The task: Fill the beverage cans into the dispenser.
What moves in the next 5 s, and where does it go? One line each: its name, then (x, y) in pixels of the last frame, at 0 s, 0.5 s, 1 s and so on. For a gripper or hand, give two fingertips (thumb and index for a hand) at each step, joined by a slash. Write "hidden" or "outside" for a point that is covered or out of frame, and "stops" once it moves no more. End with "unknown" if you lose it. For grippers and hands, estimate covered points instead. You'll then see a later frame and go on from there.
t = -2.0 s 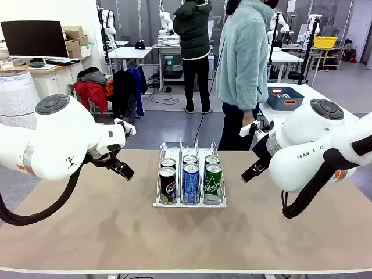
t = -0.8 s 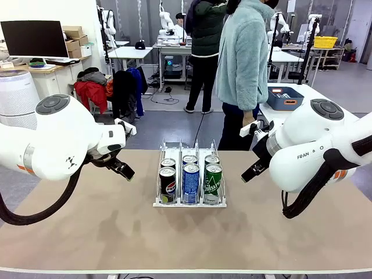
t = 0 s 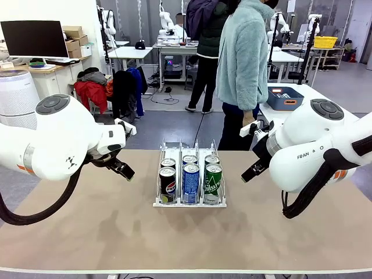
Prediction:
robot's left gripper: (130, 179)/(112, 167) (131, 180)/(113, 168) (126, 174)/(112, 161) (101, 141)/(95, 125) (73, 101)/(64, 84) (67, 92)/(54, 76) (65, 84)/(51, 72) (63, 58)/(46, 53) (68, 55)/(49, 50) stops
robot's right gripper: (262, 167)/(245, 179) (260, 169)/(242, 181) (249, 161)/(235, 169) (271, 126)/(260, 133) (305, 86)/(296, 90) (315, 77)/(304, 80) (317, 72)/(308, 75) (336, 39)/(328, 42) (341, 36)/(332, 38) stops

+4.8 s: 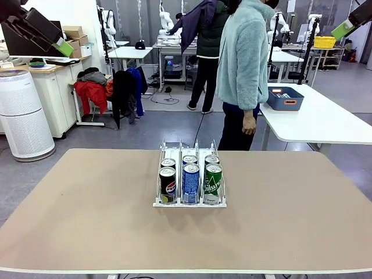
hand on the left: (256, 129)/(253, 134) (256, 129)/(253, 134) (256, 129)/(253, 134) (256, 129)/(253, 134) (256, 129)/(253, 134) (256, 129)/(253, 134) (256, 129)/(253, 134) (256, 129)/(253, 134) (259, 123)/(256, 128) (275, 100)/(272, 106) (292, 98)/(291, 106)
robot's left gripper: (70, 54)/(52, 49) (72, 52)/(54, 48) (76, 44)/(59, 43) (74, 42)/(58, 41) stops

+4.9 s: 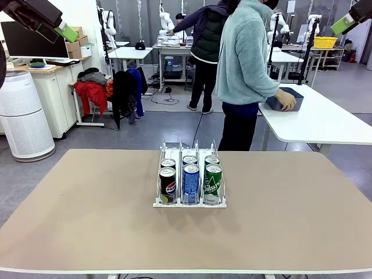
blue Pocari Sweat can: hidden hidden (267, 90) (254, 94) hidden hidden (180, 107) (180, 109) hidden (189, 96) (166, 92)
blue-gray plastic bin: (285, 98) (280, 94) (275, 91) (262, 96) (228, 101) (195, 107) (180, 111) (180, 114) (185, 108) (187, 103) (188, 101)
hand on the left: (294, 99)/(294, 107) (283, 94)/(282, 102) (265, 91)/(263, 98) (242, 92)/(241, 100) (201, 93)/(200, 102) (163, 96)/(160, 105) (146, 101)/(143, 109) (146, 100)/(143, 108) (162, 82)/(160, 90) (181, 89)/(177, 94) (165, 86)/(158, 94)
hand on the right: outside outside (282, 83)/(286, 85) (276, 87)/(282, 88) (250, 90)/(257, 95) (224, 95)/(230, 103) (212, 102)/(217, 110) (212, 102)/(220, 115) (214, 92)/(223, 110) (217, 88)/(224, 106) (217, 86)/(224, 105)

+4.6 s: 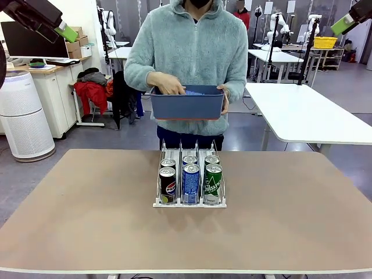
blue Pocari Sweat can: (189, 96) (160, 91) (131, 85) (108, 81) (106, 82) (109, 84) (110, 85) (110, 83) (109, 82) stops
blue-gray plastic bin: (188, 102) (188, 101) (189, 99) (190, 98) (192, 100) (195, 103) (197, 105) stops
black Pepsi can: hidden hidden hidden (188, 94) (189, 95) (192, 98) (195, 100) stops
hand on the left: (184, 91)/(181, 96) (160, 85)/(152, 94) (136, 79)/(123, 91) (116, 75)/(99, 89) (114, 77)/(98, 91) (116, 79)/(101, 93) (117, 80)/(103, 94) (117, 78)/(102, 92) (116, 77)/(101, 91) stops
hand on the right: (217, 87)/(224, 106) (217, 86)/(224, 105) (217, 84)/(224, 104) (218, 83)/(225, 103) (221, 84)/(228, 104) (225, 87)/(232, 107) (227, 89)/(234, 109) stops
robot's left gripper: (74, 40)/(58, 39) (74, 40)/(58, 39) (74, 40)/(58, 39) (74, 40)/(58, 39) (74, 40)/(58, 39) (74, 40)/(58, 39) (73, 49)/(56, 48) (80, 58)/(62, 57) (94, 70)/(76, 68) (102, 75)/(85, 72) (107, 79)/(91, 76)

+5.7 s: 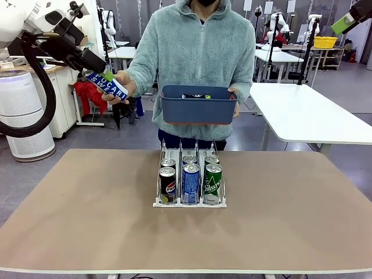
hand on the left: (115, 76)/(98, 90) (115, 77)/(98, 91) (114, 78)/(98, 92) (113, 78)/(98, 93) (114, 79)/(99, 94) (113, 79)/(98, 93) (113, 78)/(98, 93) (113, 79)/(98, 94) (113, 79)/(98, 94) (118, 78)/(100, 98) (122, 77)/(102, 102)
robot's left gripper: (111, 79)/(96, 77) (112, 79)/(97, 77) (112, 81)/(97, 79) (109, 82)/(95, 79) (107, 84)/(104, 83) (109, 84)/(100, 82) stops

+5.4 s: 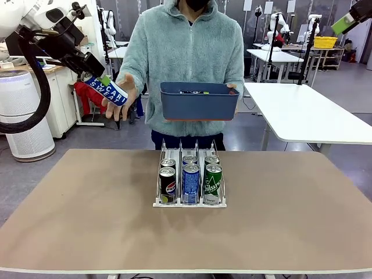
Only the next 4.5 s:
blue Pocari Sweat can: (105, 88) (105, 89) (113, 99) (123, 128) (139, 135) (155, 141) (171, 147) (177, 149) (191, 164) (191, 183)
hand on the left: (126, 76)/(103, 105) (158, 78)/(150, 105) (166, 81)/(160, 103) (168, 80)/(163, 103) stops
robot's left gripper: (108, 84)/(99, 82) (108, 84)/(99, 82) (116, 93)/(104, 91) (128, 126)/(116, 122) (128, 127)/(116, 123) (146, 136)/(132, 130) (180, 146)/(165, 139) (186, 149)/(171, 142) (201, 163)/(185, 154) (201, 181)/(186, 170)

